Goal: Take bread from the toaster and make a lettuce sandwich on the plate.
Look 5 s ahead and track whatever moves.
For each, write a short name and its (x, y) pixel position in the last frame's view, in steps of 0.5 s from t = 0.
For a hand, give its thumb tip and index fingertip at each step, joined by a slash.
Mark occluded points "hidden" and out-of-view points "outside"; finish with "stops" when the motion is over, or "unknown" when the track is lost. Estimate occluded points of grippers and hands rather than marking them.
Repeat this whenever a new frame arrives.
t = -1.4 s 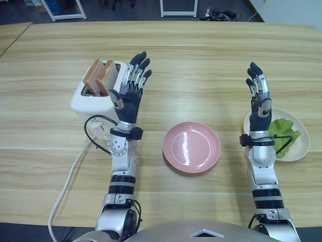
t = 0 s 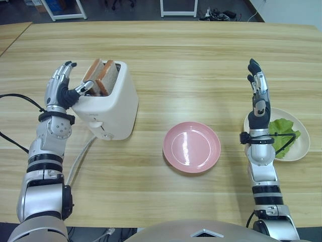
slice of white bread: (94, 79) (92, 74) (90, 69) (89, 64) (120, 80) (151, 96) (176, 113) (178, 131) (179, 144) (183, 139) (183, 139)
green lettuce leaf: (282, 137) (282, 137) (282, 137) (282, 137) (282, 137) (282, 137) (282, 137) (280, 134) (278, 132) (275, 122) (247, 112)
pink plate: (192, 147) (192, 147) (192, 147) (192, 147) (192, 147) (192, 147) (191, 147) (185, 145) (180, 143) (183, 139) (183, 139)
left robot hand: (92, 83)/(73, 65) (86, 75)/(73, 59) (81, 67)/(72, 54) (75, 58)/(71, 48) (112, 69)/(111, 60) (150, 80)/(150, 71) (181, 94)/(182, 85) (187, 117)/(189, 109) (192, 134)/(194, 128) (195, 124)/(202, 107) (169, 91)/(174, 58)
right robot hand: (261, 102)/(252, 59) (260, 103)/(252, 60) (259, 104)/(251, 61) (258, 105)/(251, 62) (264, 108)/(267, 69) (269, 111)/(283, 76) (274, 116)/(295, 87) (277, 133)/(289, 108) (279, 146)/(284, 125) (283, 130)/(284, 120) (254, 120)/(254, 109)

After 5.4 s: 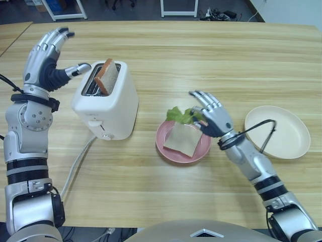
slice of white bread: (106, 79) (106, 79) (106, 79) (106, 79) (106, 79) (106, 77) (104, 70) (96, 61) (111, 59) (163, 86) (180, 120)
green lettuce leaf: (185, 116) (180, 127) (177, 135) stops
left robot hand: (91, 67)/(72, 34) (96, 79)/(84, 55) (103, 88)/(95, 69) (116, 88)/(103, 64) (110, 89)/(95, 68) (110, 86)/(97, 67) (102, 69)/(92, 54) (90, 49)/(80, 38) (109, 38)/(100, 25) (170, 68)/(168, 55) (196, 109)/(199, 99)
right robot hand: (195, 123)/(192, 111) (186, 140)/(183, 121) (178, 153)/(176, 127) (178, 154)/(177, 124) (178, 154)/(178, 124) (179, 153)/(179, 123) (180, 153)/(180, 123) (182, 152)/(182, 122) (201, 140)/(203, 110) (232, 146)/(226, 114) (230, 176)/(206, 143)

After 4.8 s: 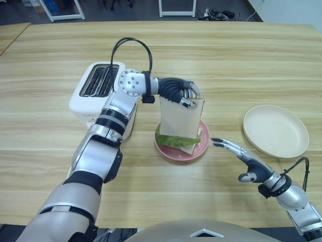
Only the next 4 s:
slice of white bread: (184, 138) (184, 138) (184, 138) (184, 138) (184, 138) (186, 138) (184, 136) (179, 121) (177, 106)
slice of white bread: (181, 118) (180, 123) (179, 128) (178, 132) (180, 132) (183, 131) (183, 129) (178, 116) (175, 102)
green lettuce leaf: (178, 135) (178, 135) (178, 135) (178, 135) (179, 135) (181, 135) (180, 133) (176, 120) (174, 106)
pink plate: (182, 137) (183, 138) (183, 138) (183, 139) (184, 139) (186, 138) (185, 135) (180, 122) (177, 107)
left robot hand: (196, 106)/(199, 96) (196, 112)/(198, 103) (196, 119)/(196, 111) (200, 111)/(196, 100) (203, 65)/(193, 46) (177, 93)/(174, 78) (154, 183)/(160, 180) (165, 148)/(168, 143) (166, 127)/(168, 122)
right robot hand: (240, 178)/(213, 144) (215, 174)/(195, 142) (190, 169)/(177, 140) (175, 168)/(166, 140) (182, 160)/(173, 130) (199, 167)/(191, 144) (205, 185)/(199, 179) (194, 150)/(192, 146) (192, 129)/(192, 124)

